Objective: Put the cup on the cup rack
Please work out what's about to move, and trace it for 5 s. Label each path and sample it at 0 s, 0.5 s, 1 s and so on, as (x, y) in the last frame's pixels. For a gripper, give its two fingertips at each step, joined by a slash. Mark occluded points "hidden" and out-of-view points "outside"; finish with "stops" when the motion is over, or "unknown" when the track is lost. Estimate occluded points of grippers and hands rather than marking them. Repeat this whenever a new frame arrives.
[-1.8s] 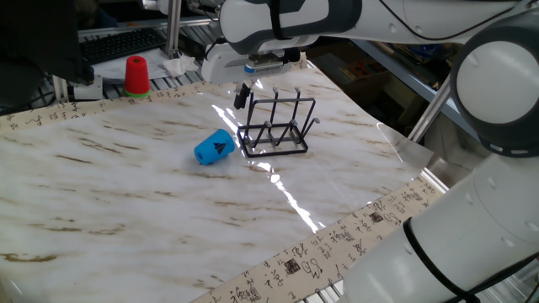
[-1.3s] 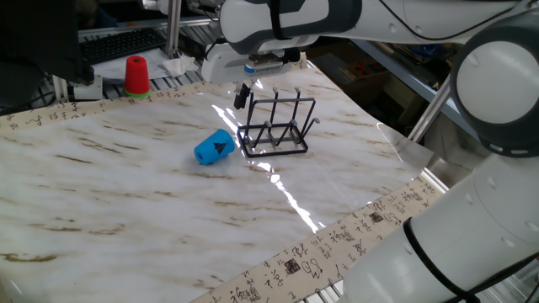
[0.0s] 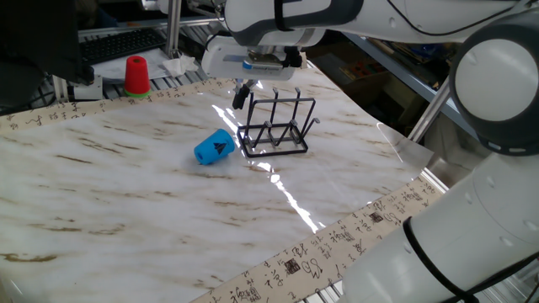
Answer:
gripper: (237, 108)/(237, 108) (236, 97)/(236, 97) (233, 84)/(233, 84) (233, 85)/(233, 85) (232, 84)/(232, 84) (231, 85)/(231, 85) (231, 85)/(231, 85) (225, 89)/(225, 89) (215, 99)/(215, 99) (207, 115)/(207, 115) (200, 130)/(200, 130)

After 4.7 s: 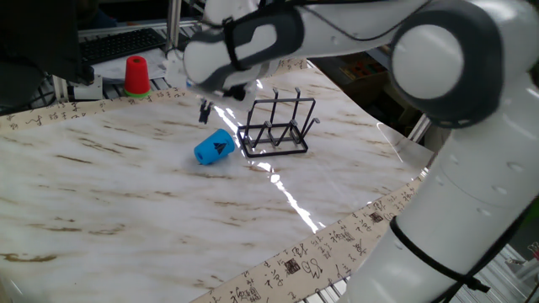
gripper: (204, 121)/(204, 121) (199, 134)/(199, 134) (200, 140)/(200, 140) (203, 142)/(203, 142) stops

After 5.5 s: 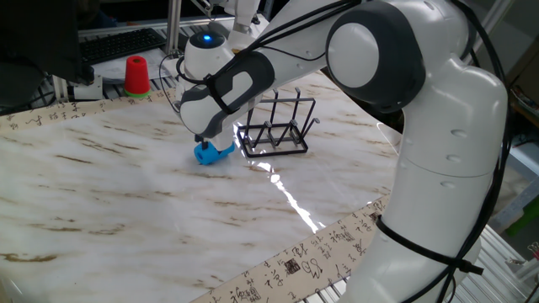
gripper: (202, 145)/(202, 145) (202, 145)/(202, 145) (206, 151)/(197, 139) (212, 156)/(194, 136) stops

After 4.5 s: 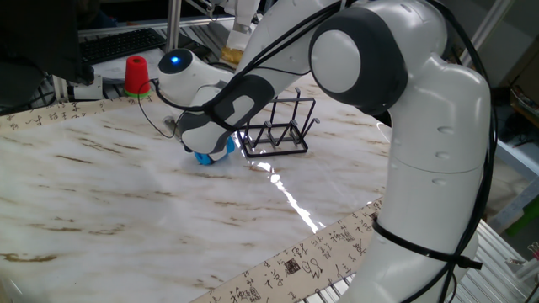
blue plastic cup: (215, 147) (215, 147) (215, 147) (215, 147) (215, 147) (215, 147) (215, 145) (217, 138) (219, 130) (222, 123) (227, 115)
gripper: (213, 160)/(195, 141) (213, 160)/(195, 140) (213, 160)/(195, 141) (213, 160)/(195, 140) (213, 160)/(195, 140) (213, 160)/(195, 140) (209, 154)/(201, 145) (212, 144)/(203, 135) (216, 135)/(205, 128) (222, 127)/(210, 120) (228, 118)/(216, 111)

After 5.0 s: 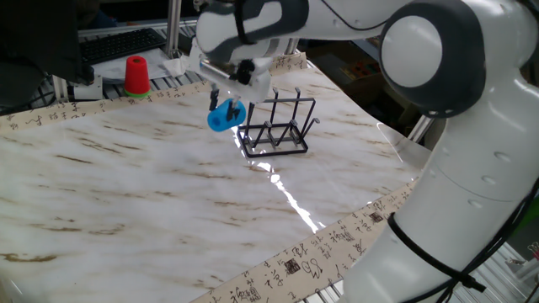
blue plastic cup: (227, 115) (232, 112) (234, 110) (237, 107) (240, 109) (243, 110) (243, 112) (243, 112) (243, 113) (253, 113) (259, 115)
gripper: (226, 121)/(214, 114) (231, 115)/(220, 107) (236, 108)/(224, 101) (238, 106)/(226, 99) (241, 106)/(229, 100) (243, 107)/(232, 101) (244, 109)/(232, 102) (243, 109)/(232, 102) (243, 109)/(232, 102) (252, 108)/(240, 101) (260, 109)/(249, 103)

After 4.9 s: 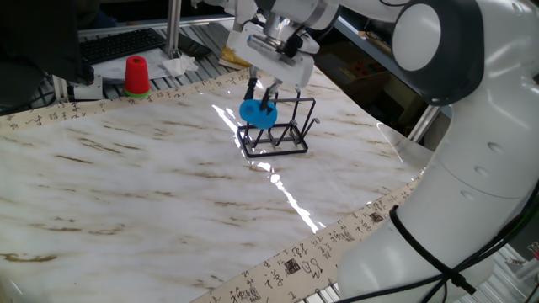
blue plastic cup: (259, 114) (263, 119) (262, 118) (262, 118) (262, 119) (262, 119) (263, 120) (263, 121) (264, 123) (264, 124) (265, 133)
gripper: (259, 109)/(248, 103) (265, 114)/(253, 107) (265, 115)/(253, 108) (266, 115)/(254, 108) (267, 115)/(254, 108) (267, 115)/(255, 109) (268, 118)/(256, 111) stops

